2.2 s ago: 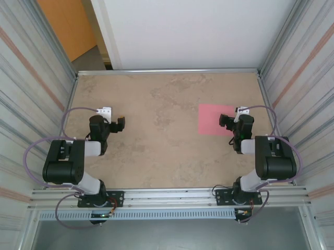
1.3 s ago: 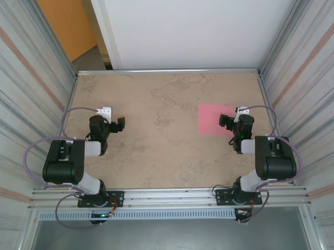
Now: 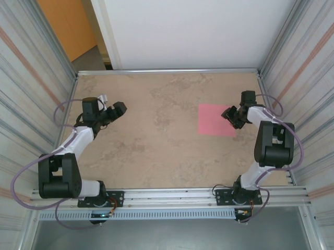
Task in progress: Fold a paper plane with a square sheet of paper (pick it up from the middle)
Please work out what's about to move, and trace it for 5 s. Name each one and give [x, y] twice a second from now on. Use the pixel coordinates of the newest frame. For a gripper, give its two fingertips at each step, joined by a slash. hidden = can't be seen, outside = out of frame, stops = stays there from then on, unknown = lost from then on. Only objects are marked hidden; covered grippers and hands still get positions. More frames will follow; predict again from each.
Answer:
pink paper sheet: [217, 120] [205, 128] [194, 137] [185, 143] [180, 145] [180, 145] [179, 145] [179, 144] [178, 143] [176, 142] [175, 140]
robot's left gripper: [115, 114]/[125, 107] [124, 115]/[133, 109] [136, 118]/[143, 114] [155, 138]/[160, 135] [168, 141]/[169, 140] [167, 143]/[168, 142] [168, 142]/[169, 142] [167, 142]/[168, 141] [166, 142]/[168, 141] [166, 141]/[168, 140] [165, 139]/[172, 133]
robot's right gripper: [224, 117]/[230, 123] [224, 117]/[229, 121] [205, 129]/[211, 132] [187, 140]/[192, 144] [191, 135]/[195, 138] [192, 141]/[196, 143] [189, 142]/[193, 143] [191, 140]/[196, 142] [187, 142]/[192, 143] [183, 140]/[188, 141] [180, 139]/[184, 141]

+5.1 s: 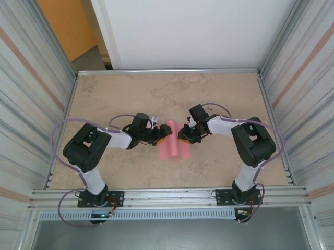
pink paper sheet: [174, 140] [172, 135] [170, 130] [169, 124] [170, 120] [173, 119] [175, 122] [173, 129] [170, 136] [168, 135] [168, 135]
robot's left gripper: [165, 139]/[172, 133] [164, 139]/[170, 135] [162, 139]/[165, 137] [164, 119]/[165, 117] [163, 118]/[164, 116] [161, 119]/[163, 115] [142, 127]/[148, 118] [142, 134]/[150, 125] [152, 139]/[162, 134] [158, 138]/[166, 135] [159, 136]/[165, 134]
robot's right gripper: [179, 139]/[183, 140] [173, 140]/[176, 141] [182, 130]/[188, 134] [179, 120]/[185, 126] [177, 116]/[179, 119] [178, 116]/[179, 116] [186, 111]/[187, 111] [167, 121]/[167, 122] [173, 133]/[174, 133] [169, 130]/[170, 130] [171, 131]/[171, 132]

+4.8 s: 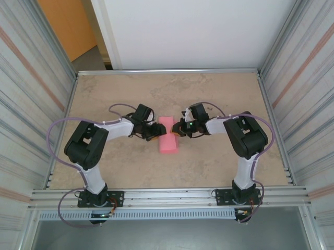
robot's left gripper: [158, 137]/[166, 134] [159, 137]/[164, 135] [159, 138]/[165, 137] [159, 139]/[166, 138] [159, 139]/[167, 138] [159, 140]/[167, 139] [159, 140]/[167, 139] [159, 140]/[167, 139] [159, 140]/[167, 139] [159, 140]/[167, 139] [159, 130]/[167, 128]
robot's right gripper: [170, 131]/[171, 131] [172, 130]/[175, 132] [182, 124]/[186, 127] [184, 127]/[188, 130] [185, 128]/[188, 130] [185, 128]/[188, 130] [180, 131]/[184, 133] [174, 132]/[176, 134] [172, 134]/[173, 134] [174, 136]/[174, 136] [174, 137]/[174, 137]

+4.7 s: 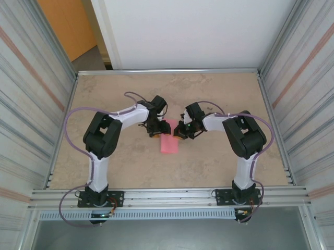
robot's left gripper: [160, 137]/[168, 136] [167, 127]/[171, 126] [171, 136]/[172, 136] [169, 138]/[170, 138] [156, 137]/[157, 136] [167, 132]/[168, 132] [160, 129]/[161, 129] [162, 125]/[163, 125] [161, 123]/[161, 123] [153, 117]/[154, 116] [168, 137]/[169, 137]

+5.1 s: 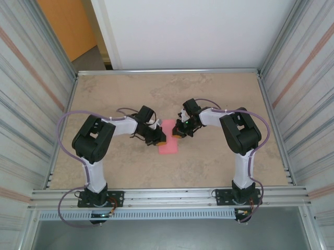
robot's left gripper: [166, 143]/[167, 142] [158, 147]/[159, 146] [167, 139]/[168, 139] [164, 149]/[164, 149] [156, 154]/[157, 154] [161, 133]/[163, 132] stops
robot's right gripper: [173, 138]/[174, 138] [174, 137]/[174, 138] [174, 137]/[174, 138] [174, 137]/[174, 138] [173, 136]/[173, 136] [175, 125]/[181, 128] [180, 141]/[185, 143] [177, 145]/[182, 147] [176, 148]/[180, 150] [175, 149]/[178, 150] [174, 146]/[177, 148]

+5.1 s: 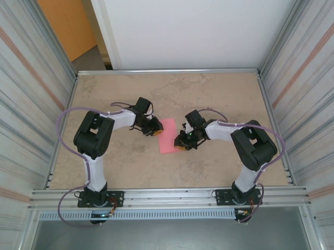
robot's right gripper: [175, 146]/[178, 147] [175, 145]/[176, 145] [177, 147]/[177, 147] [179, 148]/[179, 148] [169, 139]/[170, 139] [167, 138]/[167, 139] stops

